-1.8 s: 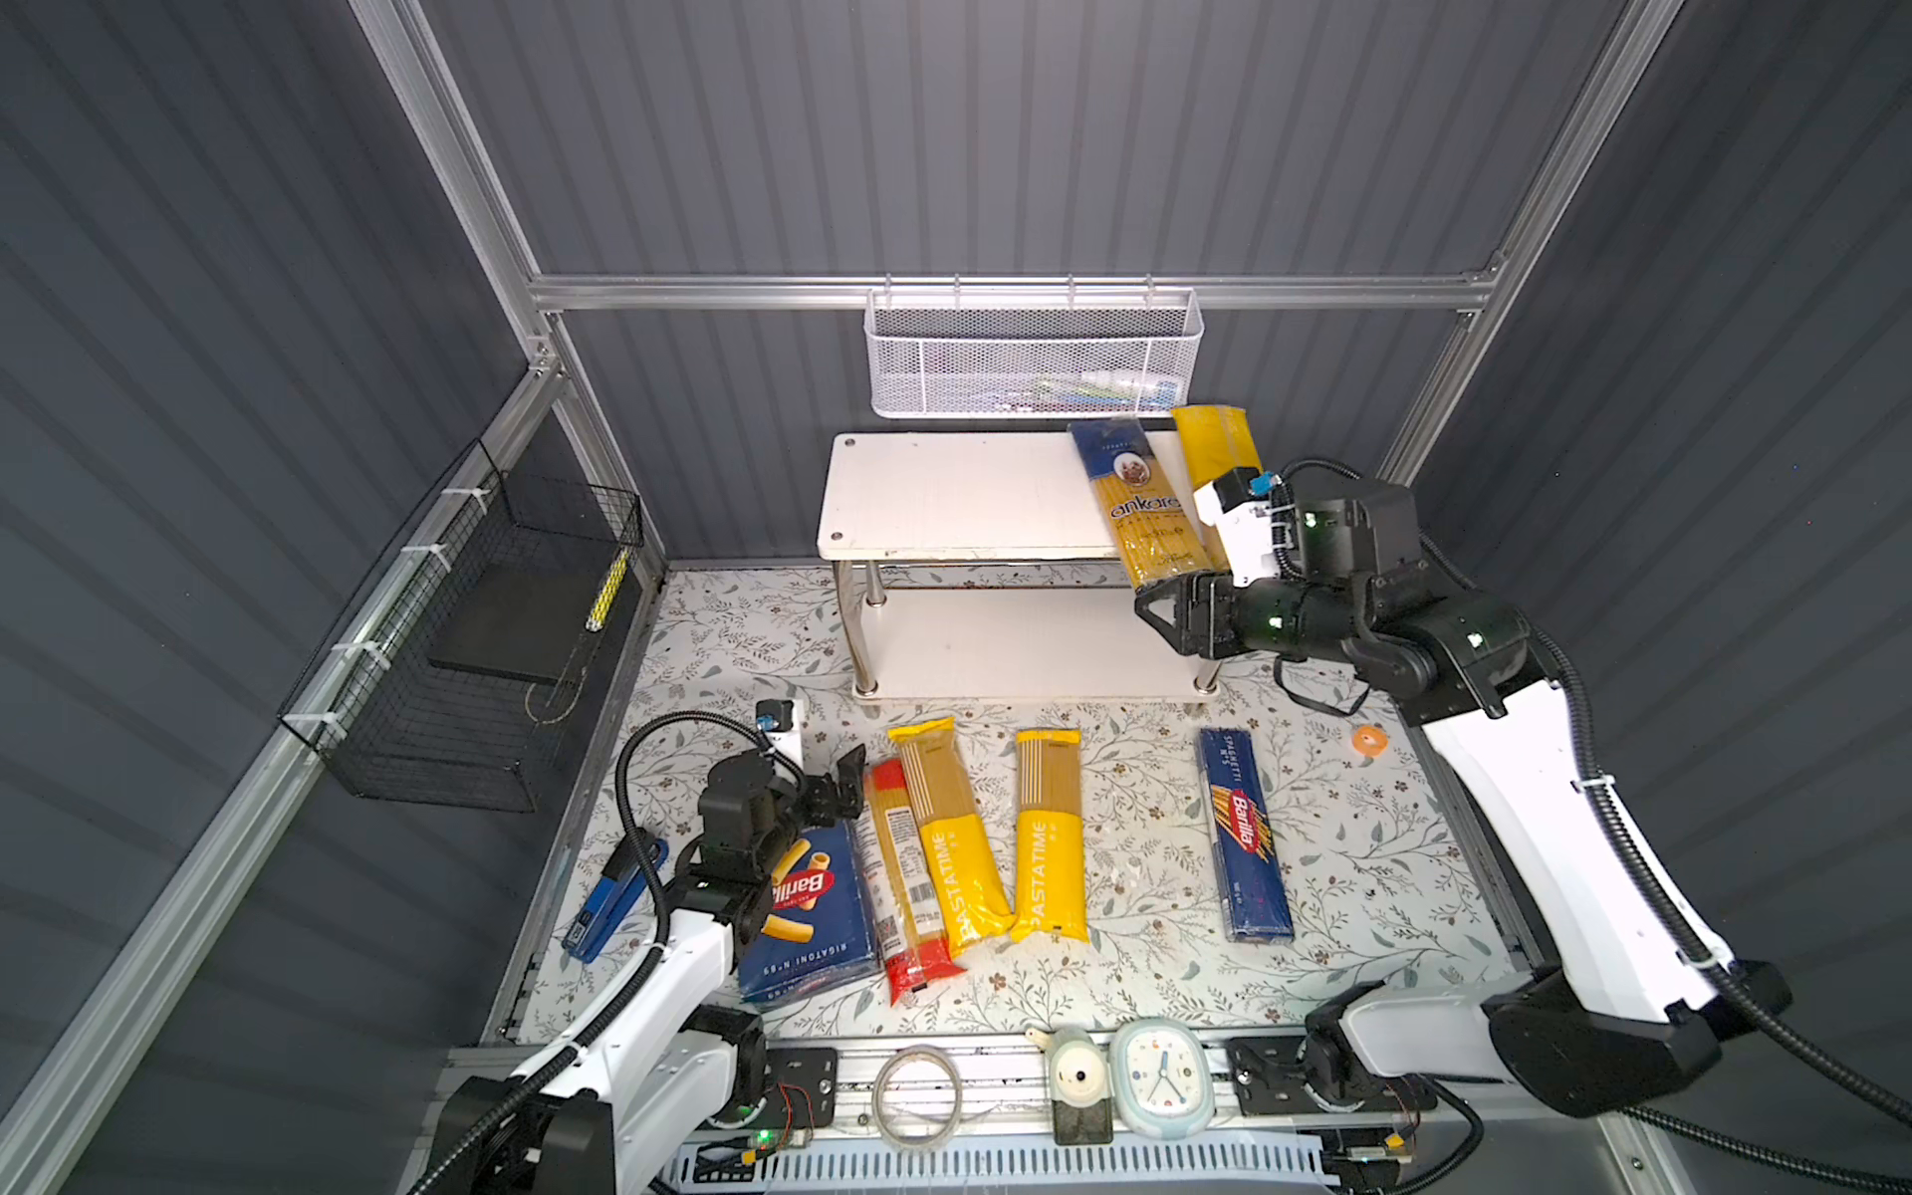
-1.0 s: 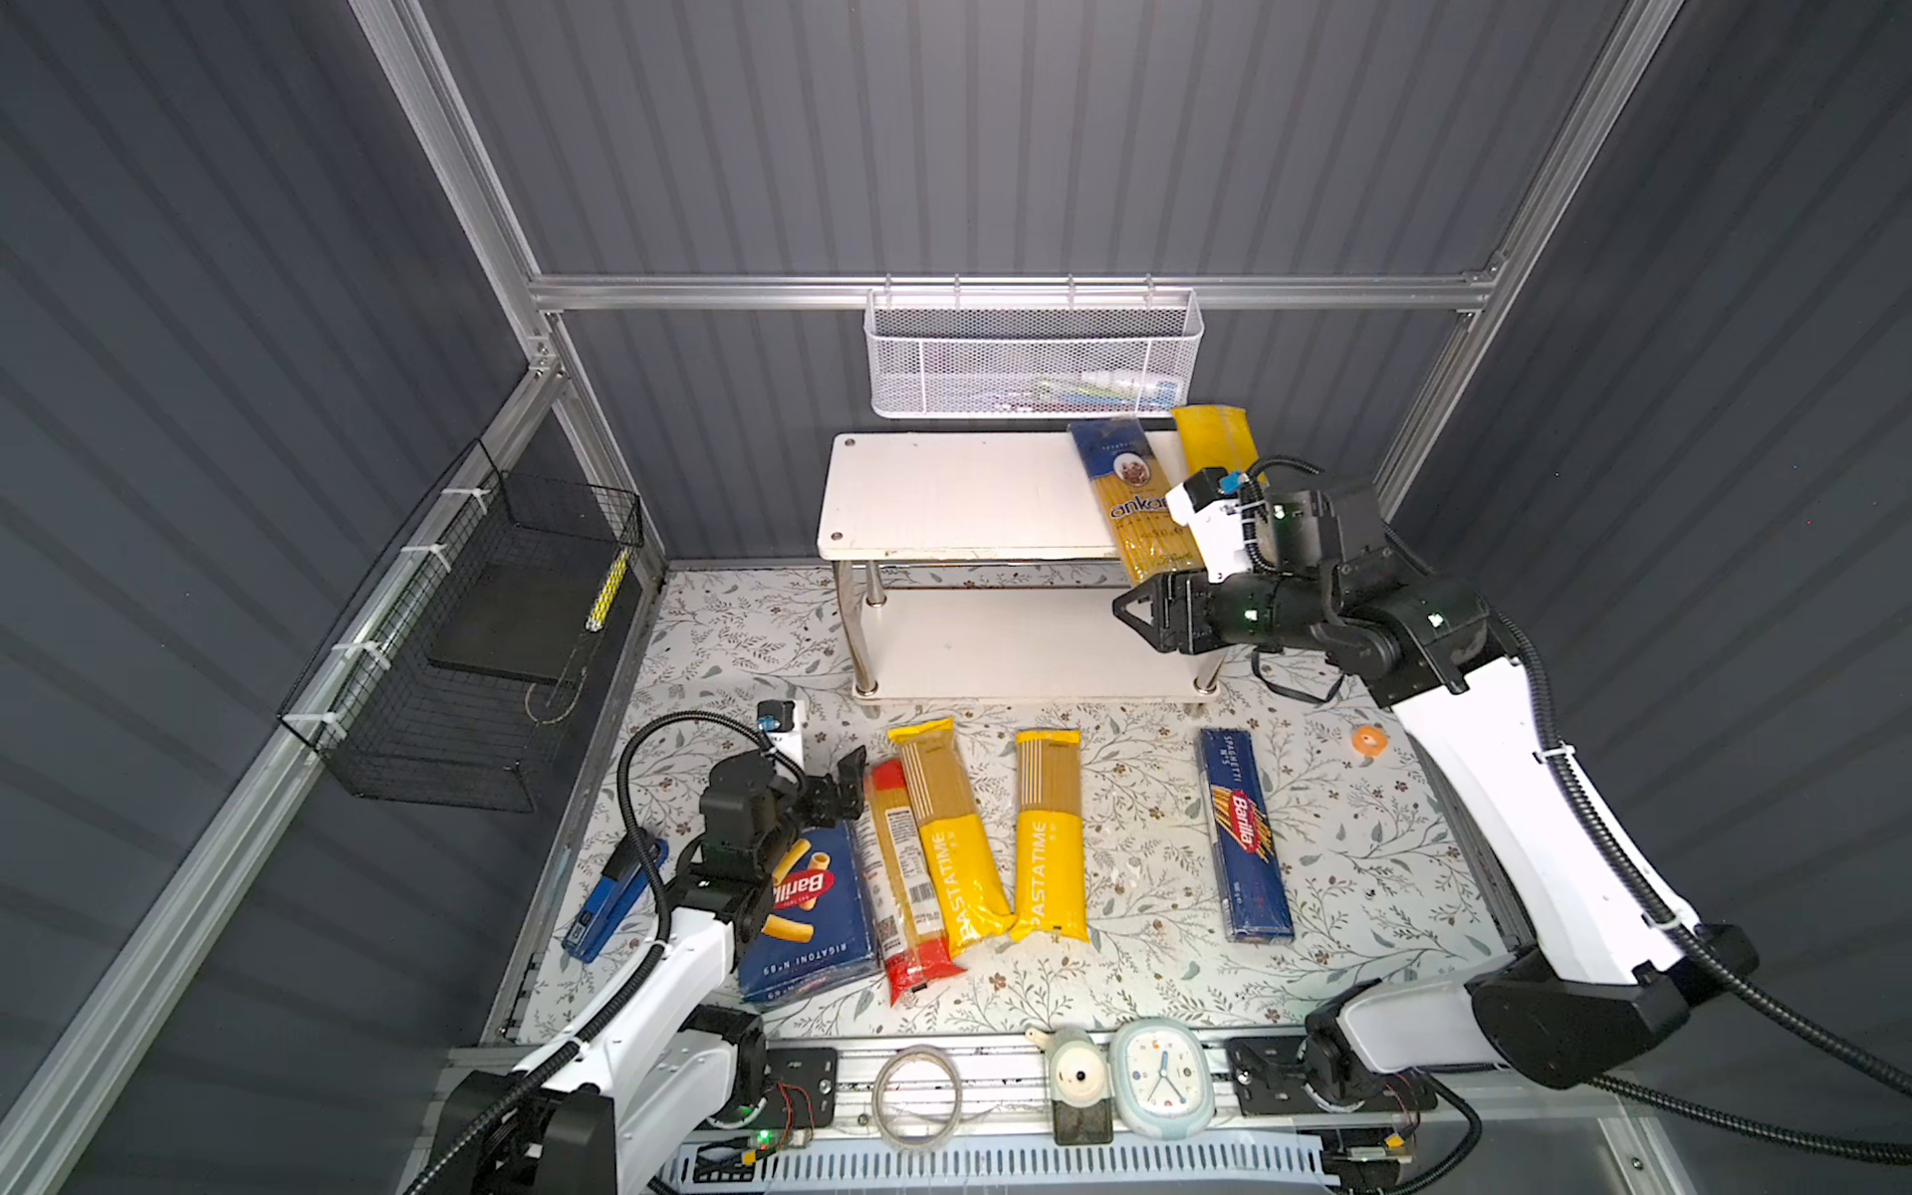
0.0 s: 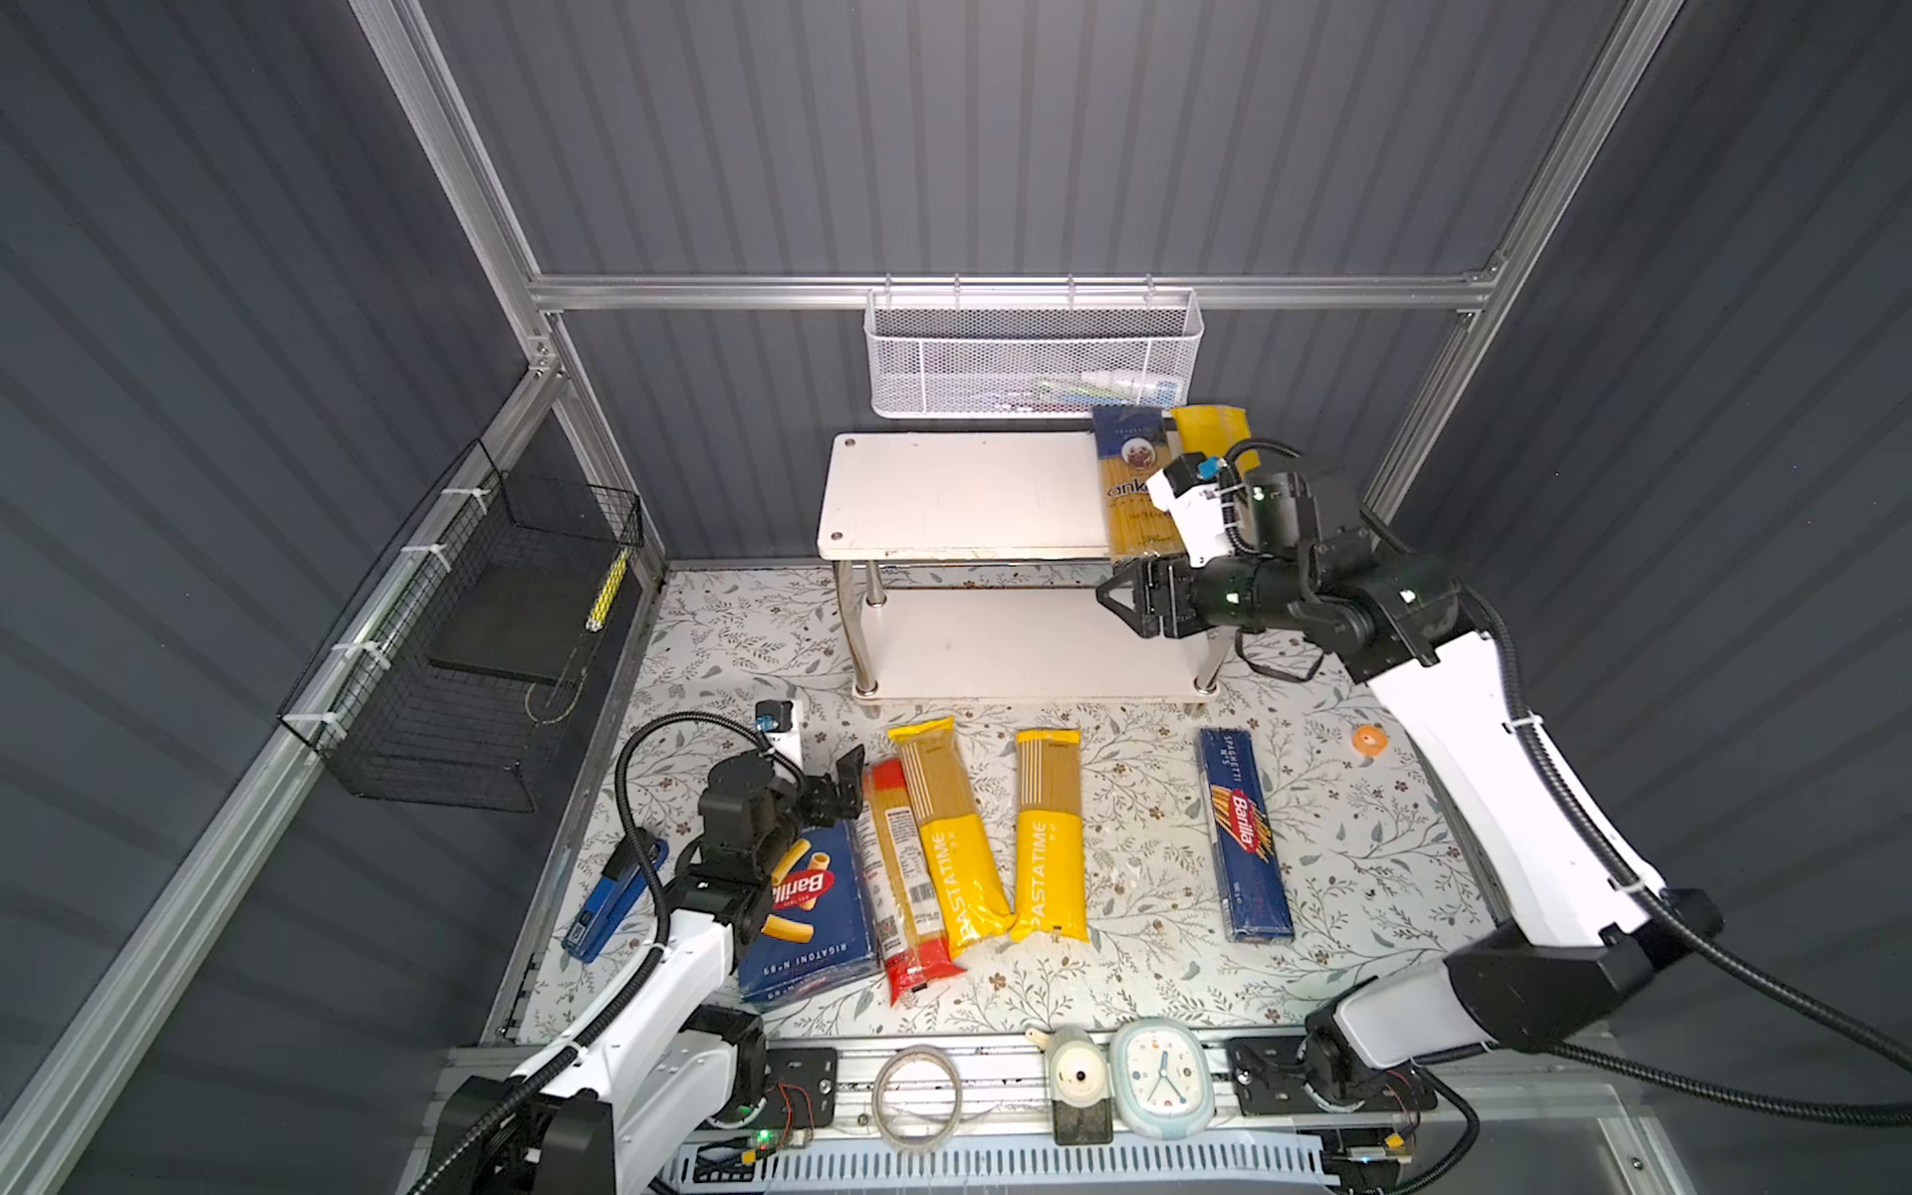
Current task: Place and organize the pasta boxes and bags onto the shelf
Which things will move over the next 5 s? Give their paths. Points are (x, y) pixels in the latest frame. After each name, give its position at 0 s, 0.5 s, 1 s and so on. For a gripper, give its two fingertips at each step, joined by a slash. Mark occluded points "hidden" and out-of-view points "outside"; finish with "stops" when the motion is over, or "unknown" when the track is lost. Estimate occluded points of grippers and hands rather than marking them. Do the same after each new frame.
narrow blue Barilla spaghetti box: (1243, 834) (1243, 834) (1243, 834) (1243, 834) (1237, 832) (1220, 831) (1198, 832) (1176, 833) (1166, 836) (1159, 836) (1150, 839)
left gripper: (860, 744)/(854, 807) (860, 744)/(854, 807) (863, 746)/(857, 807) (865, 750)/(859, 808) (866, 753)/(860, 810) (873, 752)/(863, 810) (883, 749)/(867, 810) stops
right gripper: (1096, 597)/(1105, 583) (1183, 753)/(1195, 738) (1200, 806)/(1206, 778) (1205, 826)/(1208, 795) (1197, 826)/(1200, 796) (1176, 822)/(1179, 793) (1149, 812)/(1152, 784) (1123, 803)/(1126, 775) (1139, 827)/(1147, 800) (1132, 863)/(1141, 834) (1111, 902)/(1117, 857)

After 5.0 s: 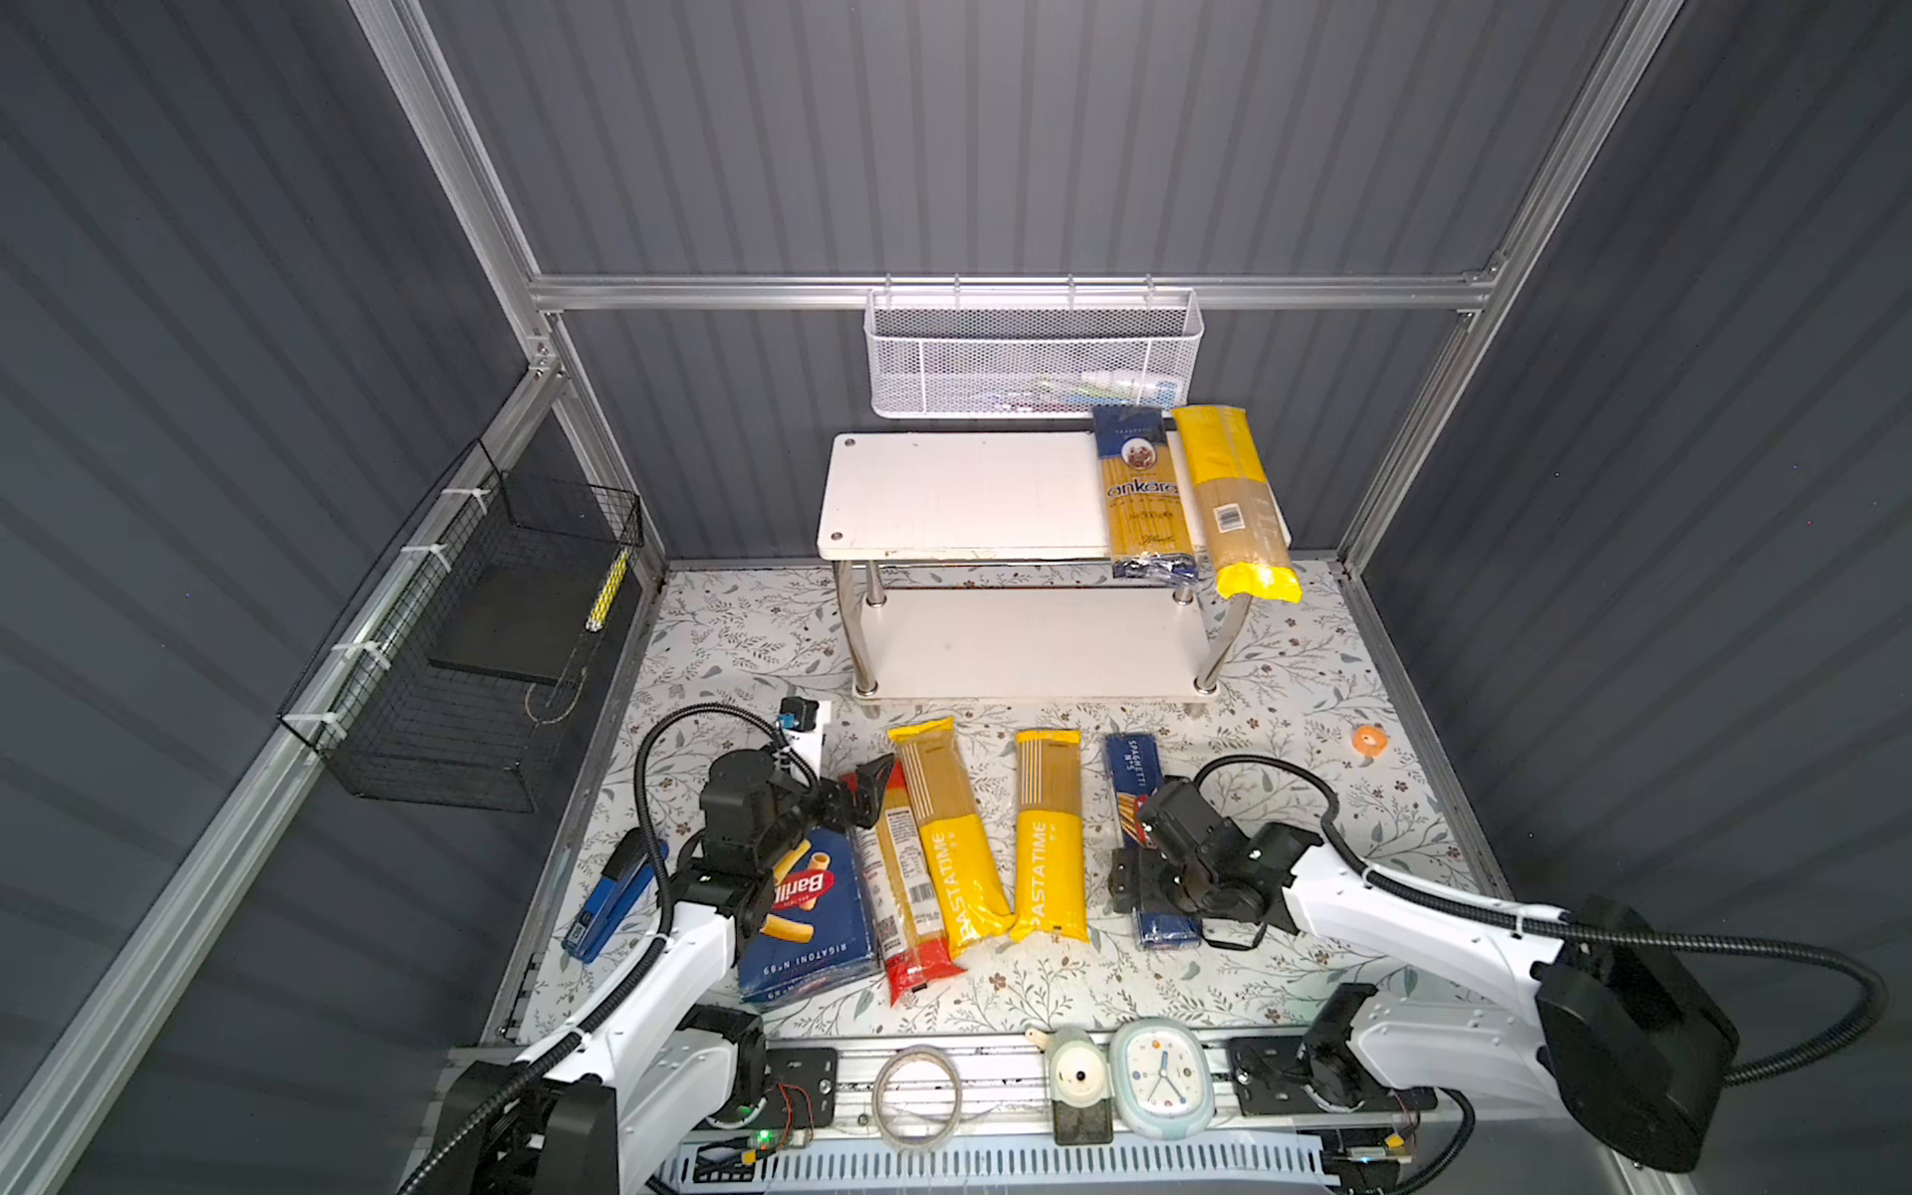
narrow blue Barilla spaghetti box: (1150, 839) (1150, 839) (1150, 839) (1151, 841) (1157, 850) (1152, 840) (1117, 808) (1088, 756) (1061, 711) (1058, 684) (1070, 595)
right gripper: (1111, 902)/(1117, 857) (1114, 896)/(1120, 848) (1116, 889)/(1122, 841) (1123, 888)/(1128, 838) (1142, 903)/(1147, 853) (1142, 903)/(1146, 858) (1117, 881)/(1113, 831) (1096, 834)/(1083, 782) (1072, 792)/(1052, 738) (1070, 771)/(1046, 717) (1074, 677)/(1059, 625)

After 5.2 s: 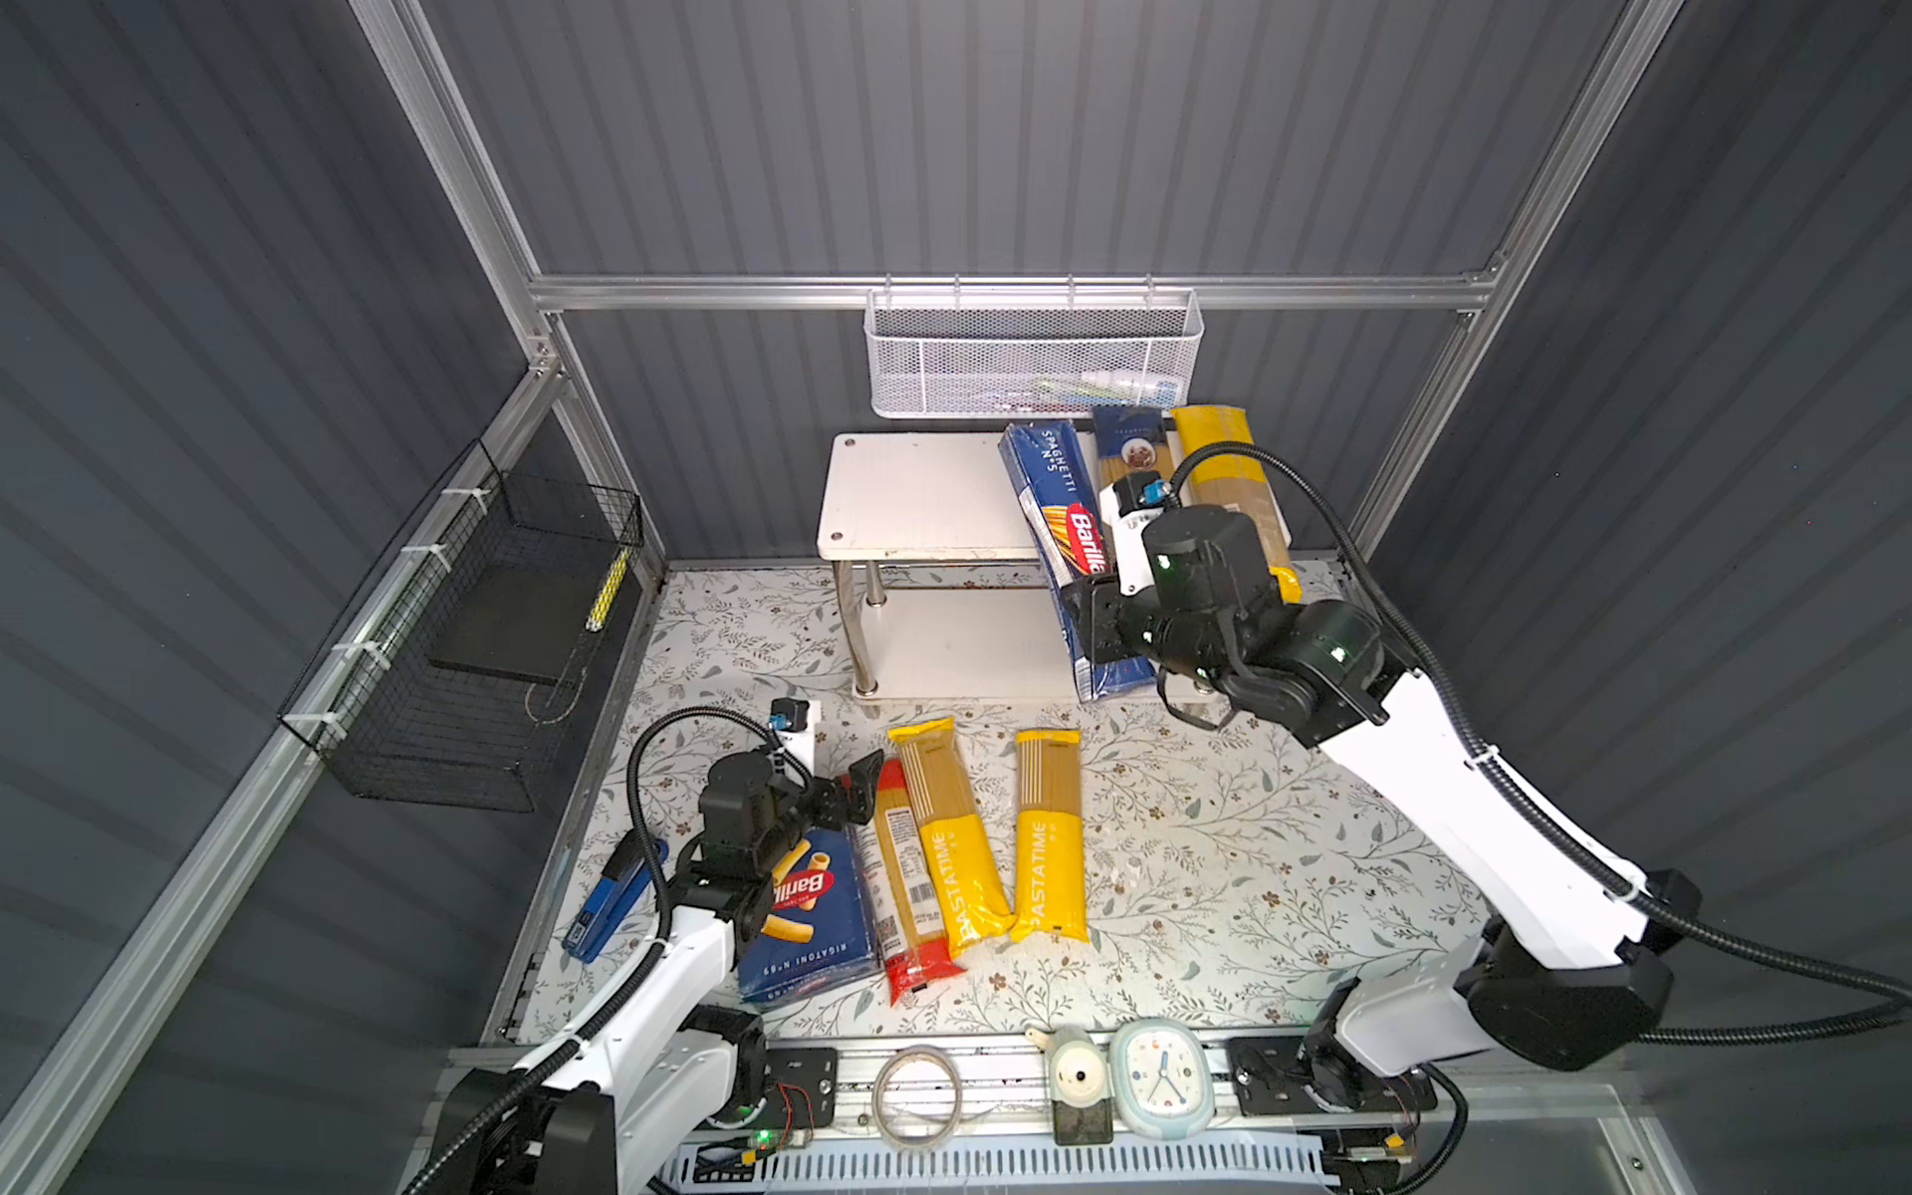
narrow blue Barilla spaghetti box: (1075, 559) (1064, 520) (1072, 490) stops
right gripper: (1075, 639)/(1064, 589) (1058, 589)/(1049, 544) (1061, 556)/(1058, 511) (1062, 547)/(1061, 501) (1066, 536)/(1066, 488) (1079, 514)/(1075, 463) (1096, 639)/(1075, 609) (1070, 657)/(1049, 624) (1052, 660)/(1031, 630) (1034, 663)/(1013, 636) (1035, 761)/(1021, 725)

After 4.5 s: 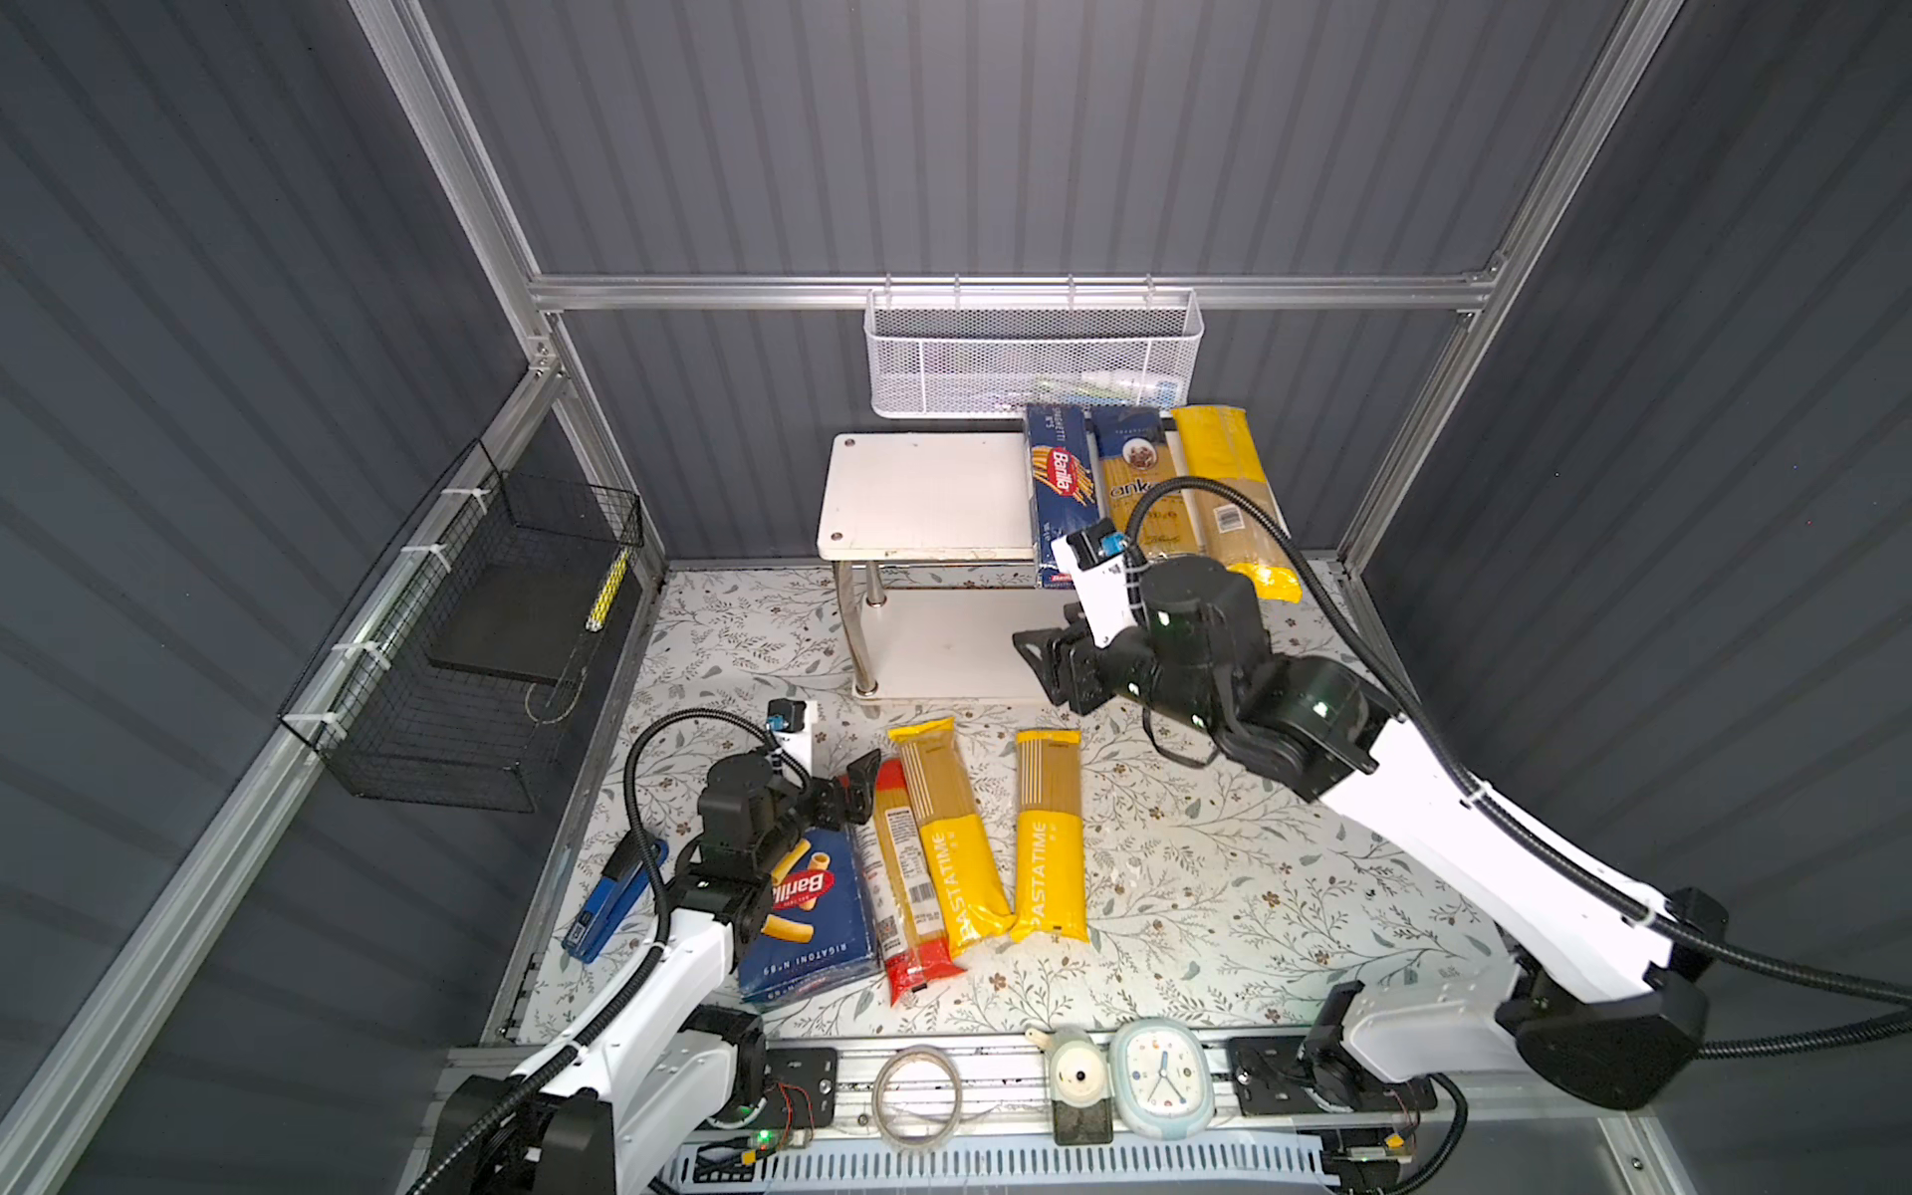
yellow spaghetti bag: (1049, 834) (1049, 834) (1049, 834) (1049, 834) (1049, 834) (1057, 834) (1090, 836) stops
right gripper: (1034, 663)/(1013, 636) (1035, 761)/(1021, 725) (1036, 859)/(1029, 813) (1022, 881)/(1013, 834) (1023, 878)/(1015, 831) (1043, 880)/(1037, 832) (1101, 887)/(1092, 839) (1093, 885)/(1081, 838) (1083, 878)/(1071, 834) stops

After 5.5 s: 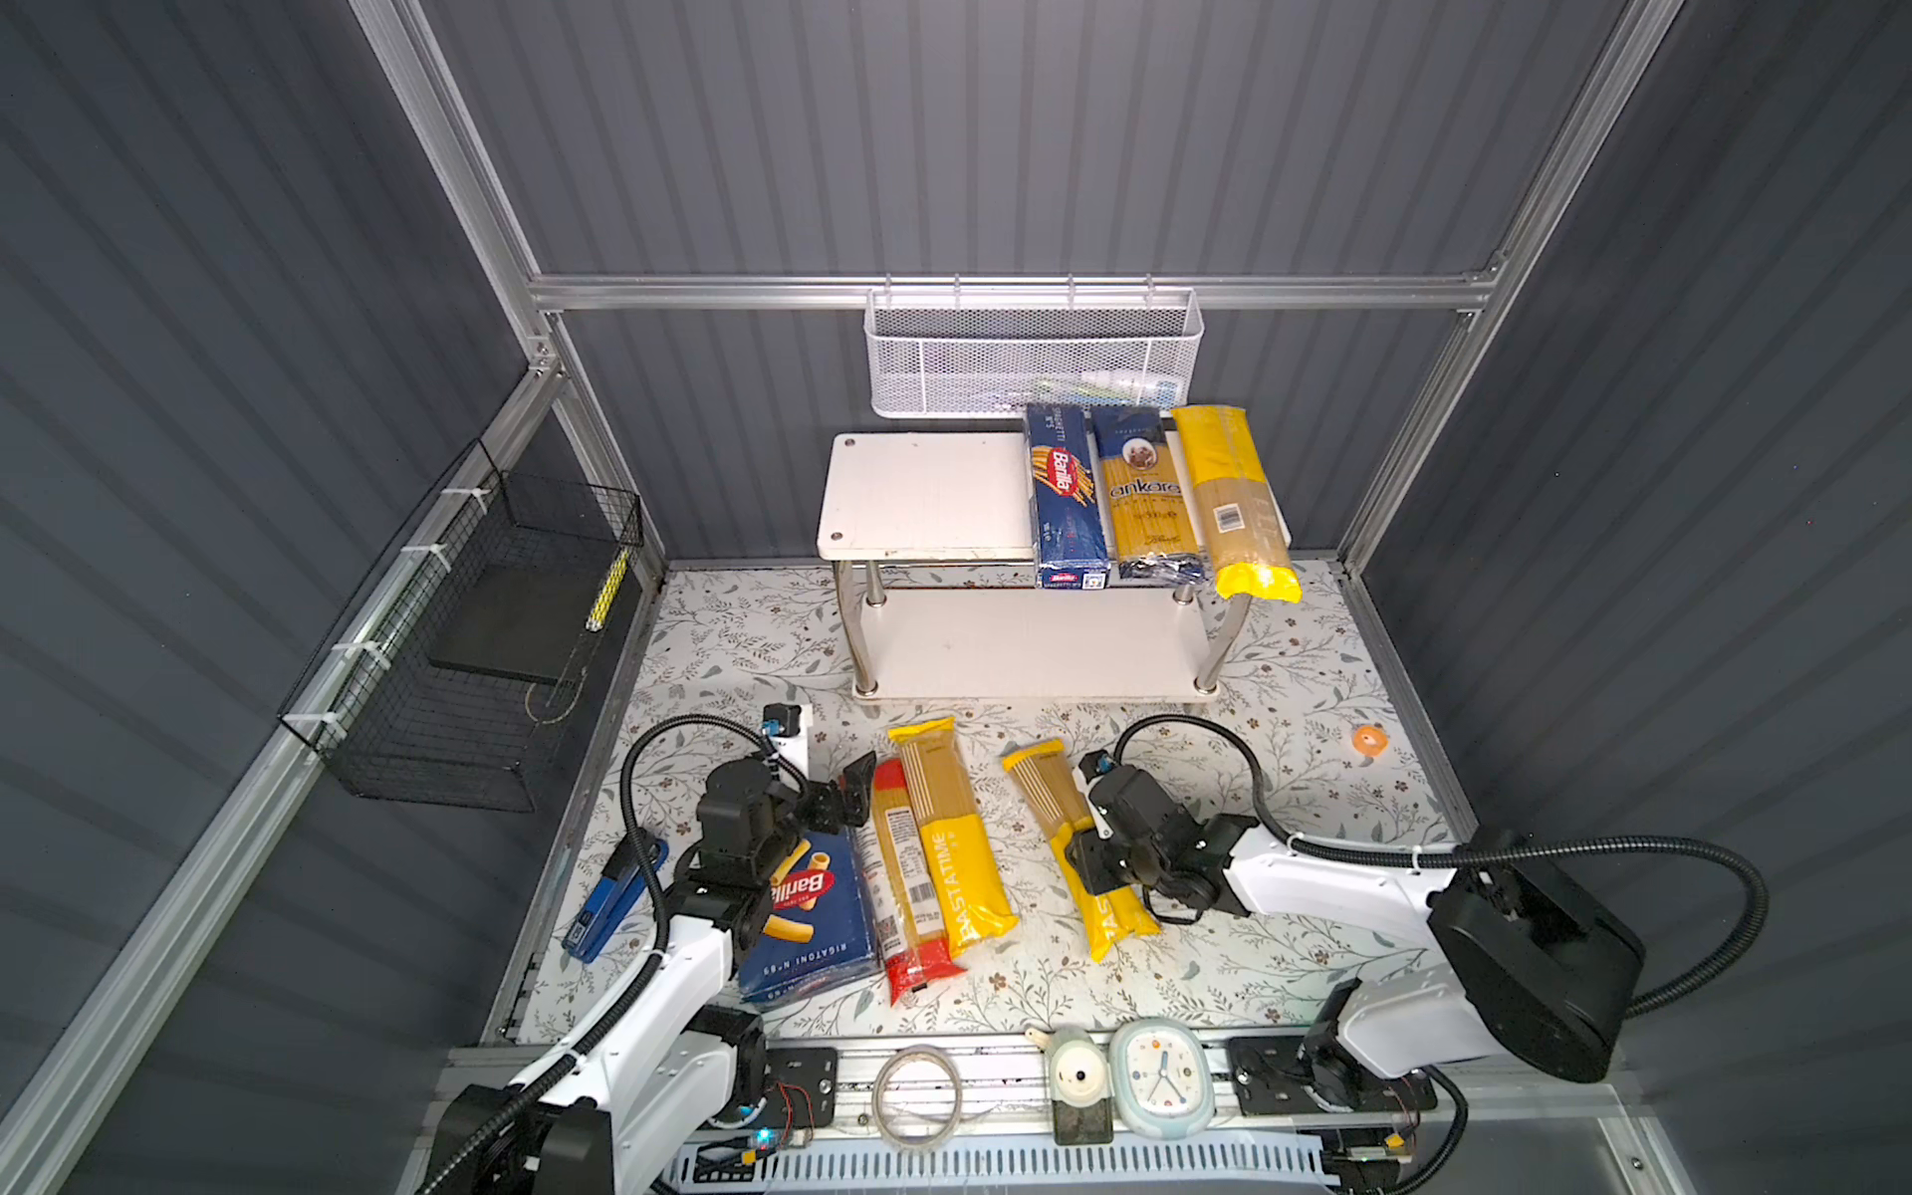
yellow spaghetti bag: (1079, 848) (1081, 845) (1076, 829) (1058, 798) (1031, 739) (1005, 693) (989, 649) (980, 578) (973, 521) (986, 493) (989, 481)
right gripper: (1081, 884)/(1070, 842) (1089, 885)/(1073, 843) (1091, 874)/(1072, 829) (1078, 844)/(1052, 798) (1059, 794)/(1026, 742) (1035, 753)/(1002, 700) (1015, 711)/(986, 659) (997, 649)/(979, 594) (978, 596)/(970, 539) (980, 562)/(977, 505) (980, 547)/(977, 490)

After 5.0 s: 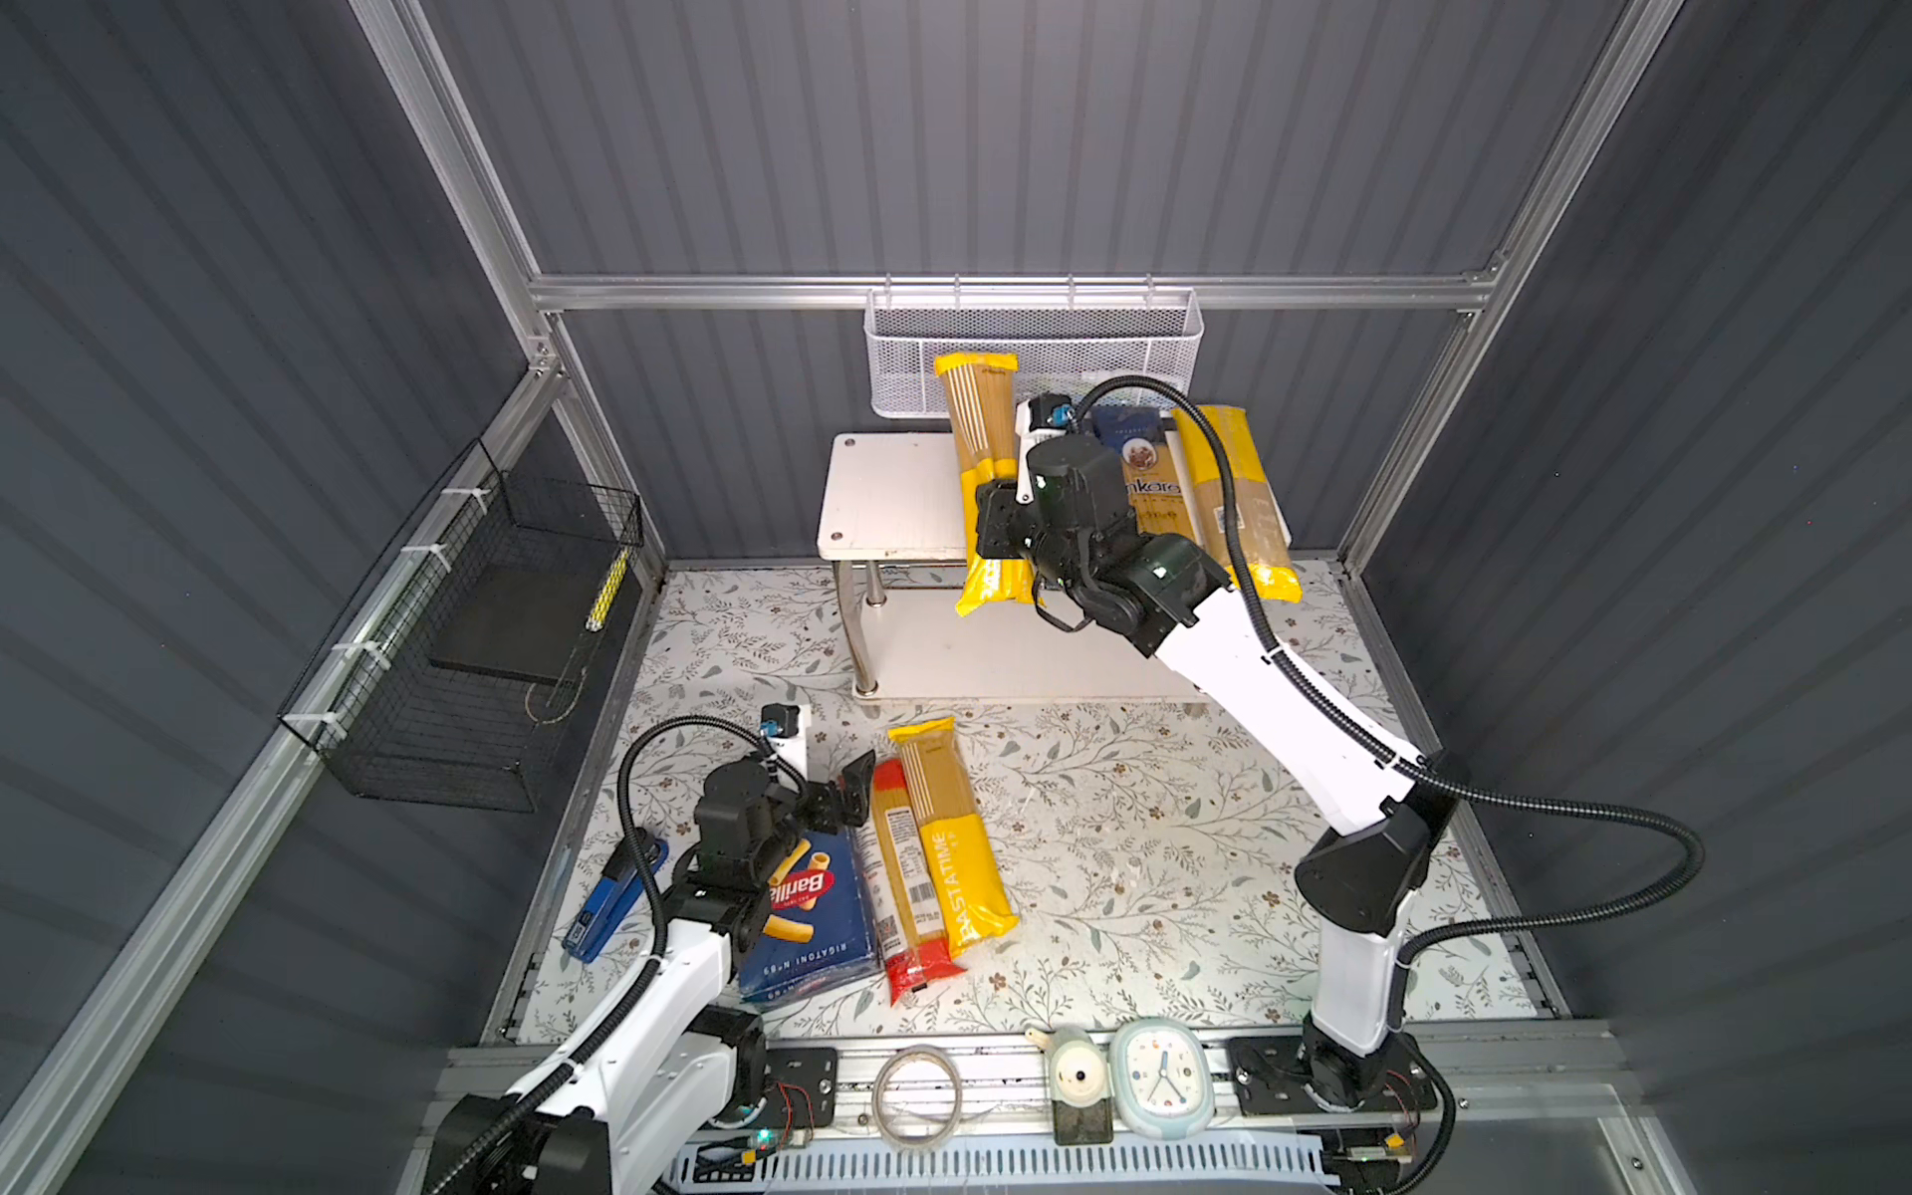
right gripper: (980, 547)/(977, 490) (977, 538)/(977, 481) (984, 559)/(975, 504) (992, 580)/(973, 528) (995, 600)/(968, 550) (981, 612)/(954, 568) (967, 624)/(940, 586) (962, 653)/(935, 619) (993, 749)/(966, 713) (1024, 845)/(997, 807) (1043, 902)/(1016, 863)

